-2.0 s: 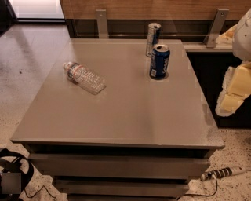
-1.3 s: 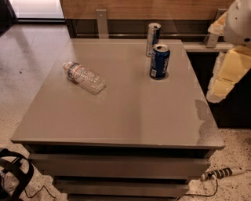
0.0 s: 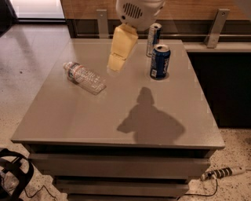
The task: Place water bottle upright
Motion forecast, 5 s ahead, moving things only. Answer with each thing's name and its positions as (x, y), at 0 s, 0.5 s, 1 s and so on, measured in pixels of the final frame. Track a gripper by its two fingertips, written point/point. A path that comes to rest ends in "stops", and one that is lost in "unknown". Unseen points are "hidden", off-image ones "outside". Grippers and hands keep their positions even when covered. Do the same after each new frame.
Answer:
robot gripper with yellow fingers: (113, 73)/(144, 24) (105, 72)/(140, 27) (97, 72)/(136, 31) (90, 73)/(131, 36) (85, 77)/(126, 42) (79, 81)/(118, 48) (72, 84)/(107, 53) (70, 84)/(104, 52) (67, 82)/(100, 49) (61, 79)/(93, 48) (57, 79)/(89, 48)

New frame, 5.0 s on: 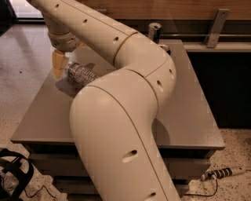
clear plastic water bottle: (85, 78) (85, 78) (85, 78) (85, 78) (85, 78) (85, 78) (85, 77) (85, 75) (84, 75) (82, 72) (80, 63)
robot gripper with yellow fingers: (57, 79)/(89, 48) (59, 74)/(92, 46) (58, 73)/(96, 46) (57, 77)/(99, 51) (58, 81)/(100, 58) (63, 86)/(100, 63) (73, 88)/(96, 71) (75, 85)/(95, 70) (76, 84)/(93, 69) (73, 80)/(89, 66) (73, 71)/(89, 57)

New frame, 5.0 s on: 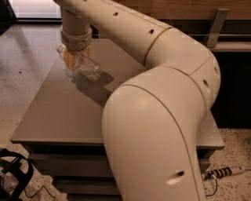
clear plastic water bottle: (80, 63) (83, 55) (87, 50) (88, 49) (90, 47) (82, 51) (77, 56) (75, 56) (73, 55) (72, 55) (70, 55)
robot gripper with yellow fingers: (73, 71)/(89, 57) (75, 64)/(90, 50) (77, 59)/(91, 46) (78, 56)/(90, 43) (79, 53)/(90, 40) (71, 58)/(82, 44) (66, 63)/(76, 48) (63, 61)/(73, 48) (61, 60)/(70, 47) (58, 59)/(68, 47) (57, 59)/(66, 46)

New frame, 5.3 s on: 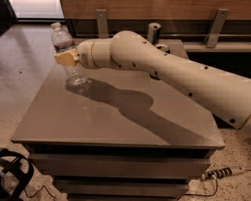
clear plastic water bottle: (69, 55) (71, 53) (77, 50) (79, 51) (81, 53) (82, 56) (83, 58) stops
robot gripper with yellow fingers: (56, 58)/(65, 46) (58, 57)/(69, 45) (65, 55)/(76, 43) (68, 56)/(79, 43) (69, 59)/(81, 46) (70, 62)/(82, 49) (70, 63)/(83, 51) (71, 64)/(84, 53) stops

